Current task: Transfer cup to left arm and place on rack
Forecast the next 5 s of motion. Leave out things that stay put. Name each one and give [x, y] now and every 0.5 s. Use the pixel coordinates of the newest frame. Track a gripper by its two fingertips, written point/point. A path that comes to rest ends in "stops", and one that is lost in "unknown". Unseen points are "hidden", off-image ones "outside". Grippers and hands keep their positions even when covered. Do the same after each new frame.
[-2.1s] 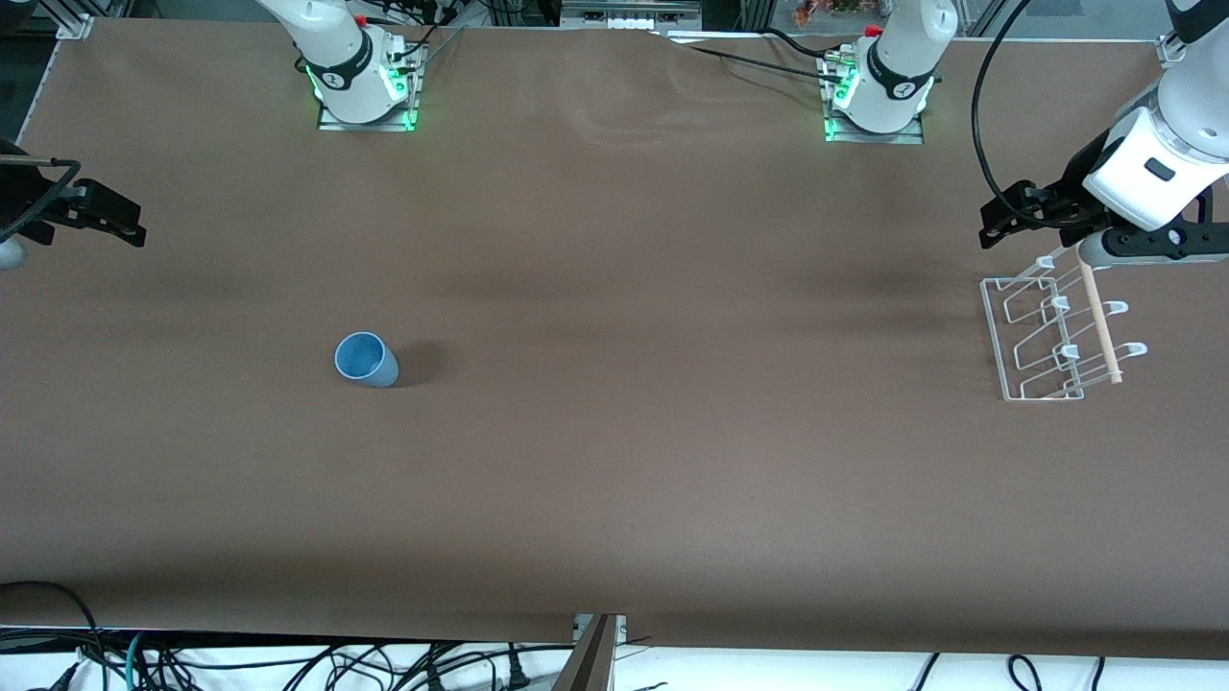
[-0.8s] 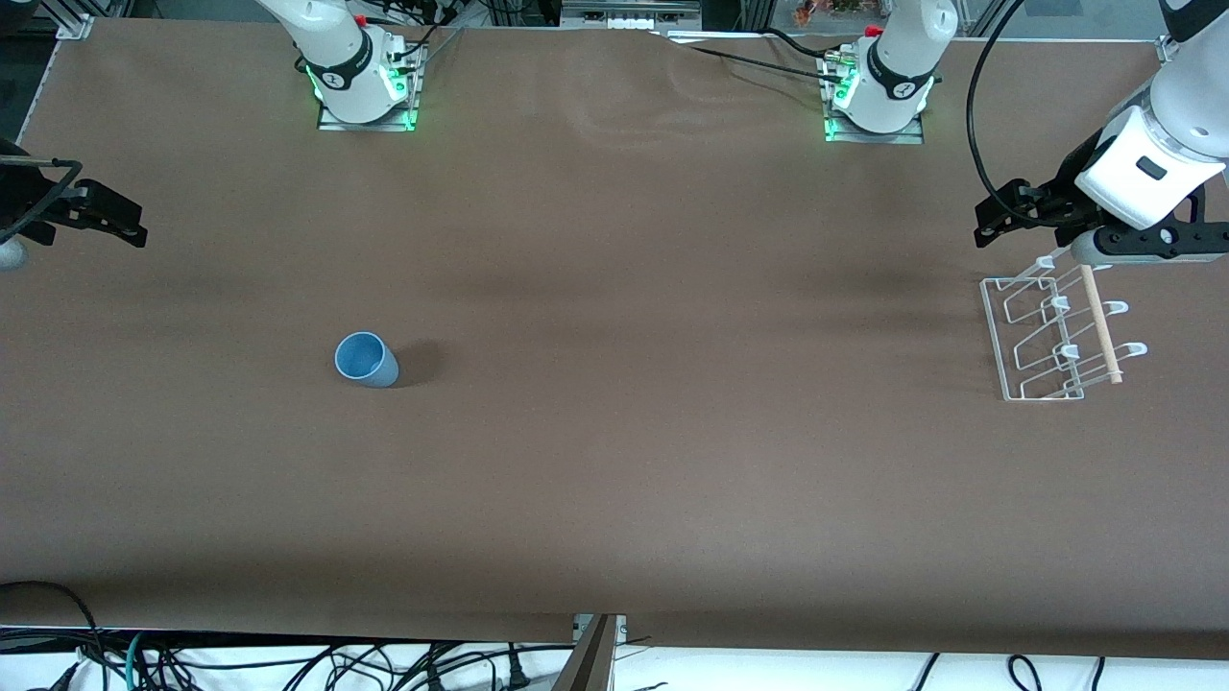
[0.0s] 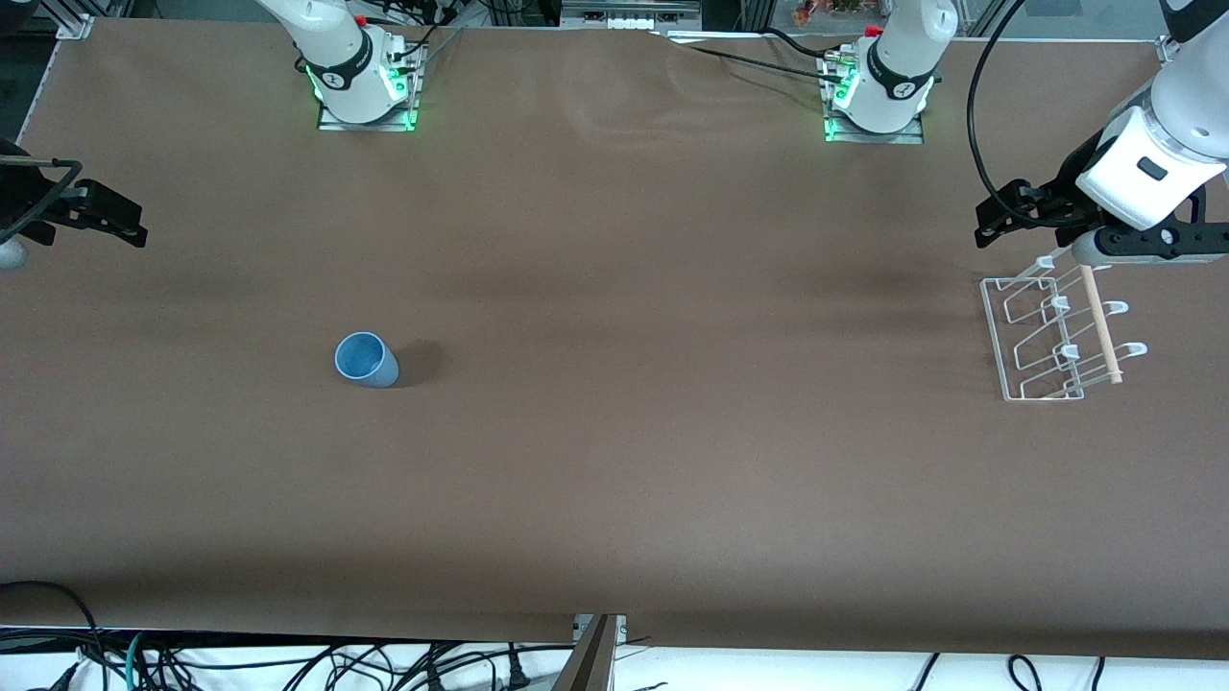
blue cup: [367, 359] [367, 359] [367, 359] [367, 359] [367, 359] [367, 359] [367, 359] [367, 359] [371, 361] [383, 367] [395, 372]
robot's right gripper: [55, 237]/[139, 239] [55, 237]/[139, 240] [79, 254]/[158, 256] [138, 299]/[210, 300] [221, 352]/[284, 348] [265, 372]/[323, 369] [289, 368]/[343, 366] [301, 367]/[352, 365] [320, 366]/[342, 366] [330, 367]/[333, 367] [372, 372]/[375, 372]

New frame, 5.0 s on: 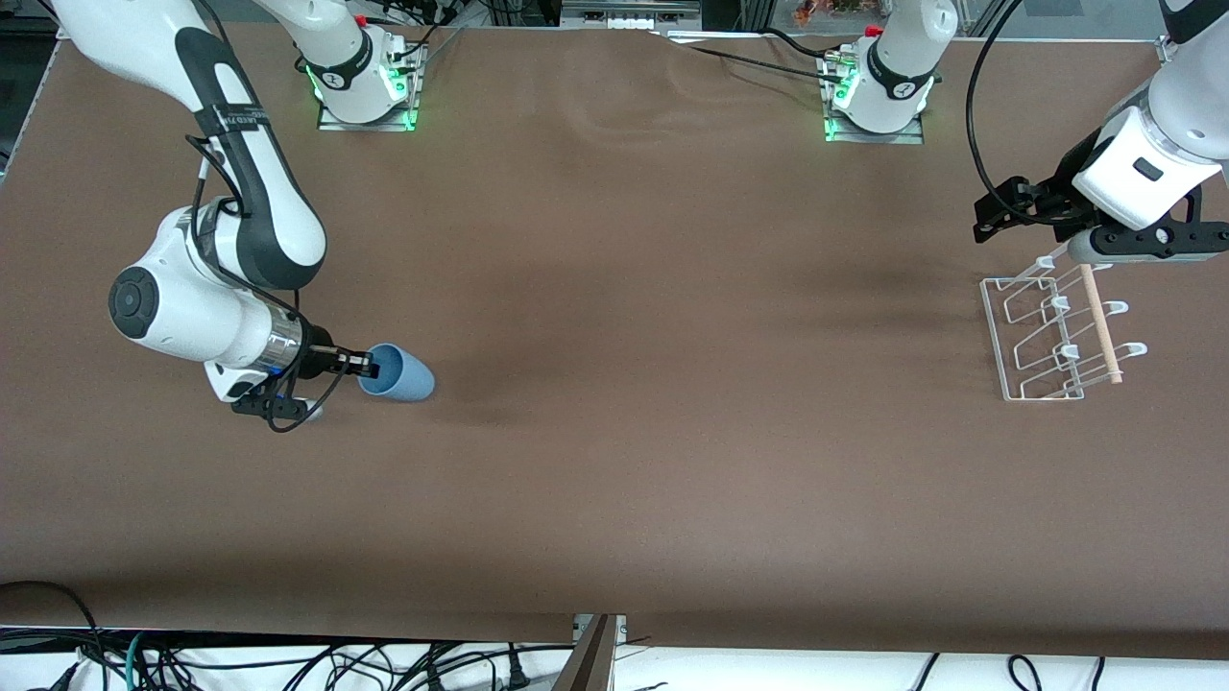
blue cup: [396, 372] [505, 366] [613, 345] [682, 322] [717, 303] [731, 298] [733, 302] [730, 308] [727, 312] [743, 310] [797, 304]
robot's left gripper: [978, 235]/[1052, 234] [976, 234]/[1050, 233] [926, 218]/[993, 232] [866, 230]/[922, 268] [833, 257]/[865, 319] [779, 269]/[806, 336] [743, 272]/[763, 340] [739, 291]/[748, 343] [737, 294]/[746, 346] [739, 294]/[748, 345] [810, 286]/[817, 336]
robot's right gripper: [373, 372]/[376, 372] [481, 365]/[484, 365] [588, 348]/[590, 348] [658, 321]/[660, 320] [691, 308]/[694, 307] [703, 301]/[705, 301] [705, 306]/[708, 306] [702, 313]/[704, 312] [700, 311]/[710, 309] [651, 331]/[682, 323] [524, 373]/[565, 360]

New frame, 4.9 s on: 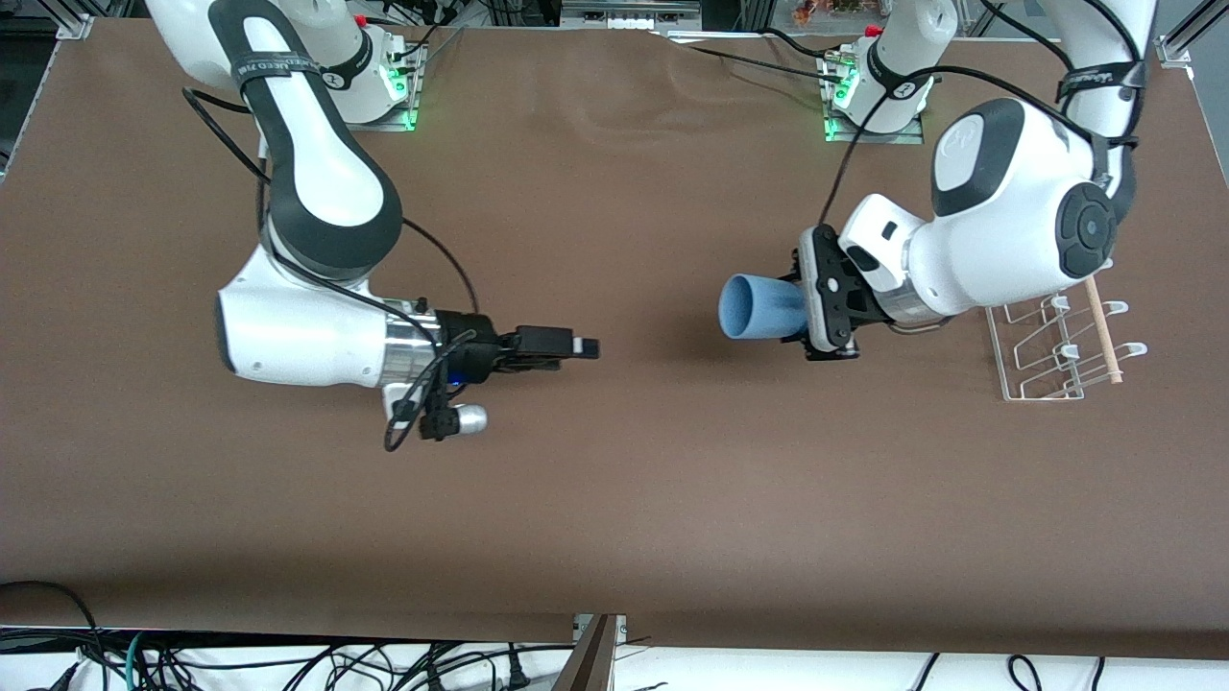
blue cup: [764, 307] [882, 296] [992, 285] hidden [1110, 254] [1118, 257] [1107, 266] [1095, 276] [1081, 285] [1059, 298] hidden
robot's left gripper: [779, 287]/[786, 337] [902, 271]/[908, 320] [1036, 250]/[1048, 300] [1077, 227]/[1114, 265] [1077, 233]/[1125, 257] [1097, 238]/[1146, 261] [1087, 247]/[1134, 271] [1080, 257]/[1126, 281] [1072, 268]/[1116, 292] [1063, 268]/[1121, 300] [1062, 271]/[1121, 303]
robot's right gripper: [559, 362]/[596, 351] [426, 406]/[476, 384] [222, 410]/[289, 392] [54, 334]/[138, 326] [38, 269]/[125, 262] [46, 251]/[130, 250] stops

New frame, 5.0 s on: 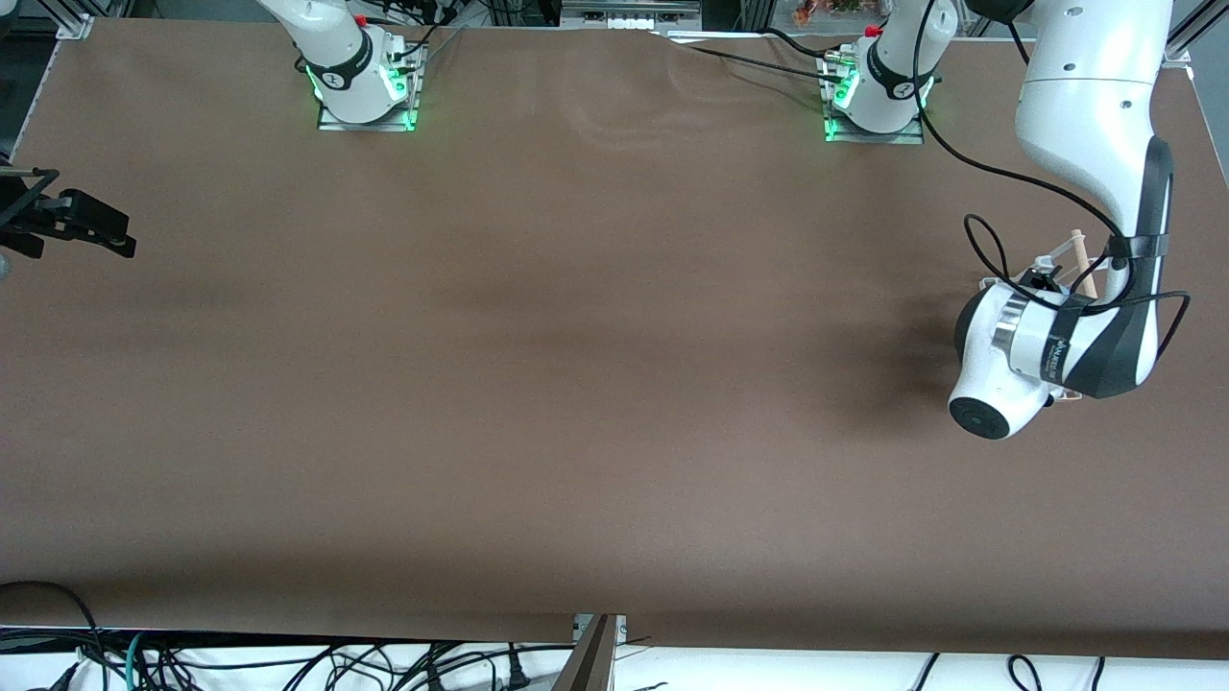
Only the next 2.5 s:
robot's left gripper: [1062, 271]/[1121, 303] [1031, 282]/[1097, 308] [1007, 314]/[1072, 341] [994, 296]/[1066, 325] [965, 252]/[1039, 268] [979, 266]/[1052, 277]

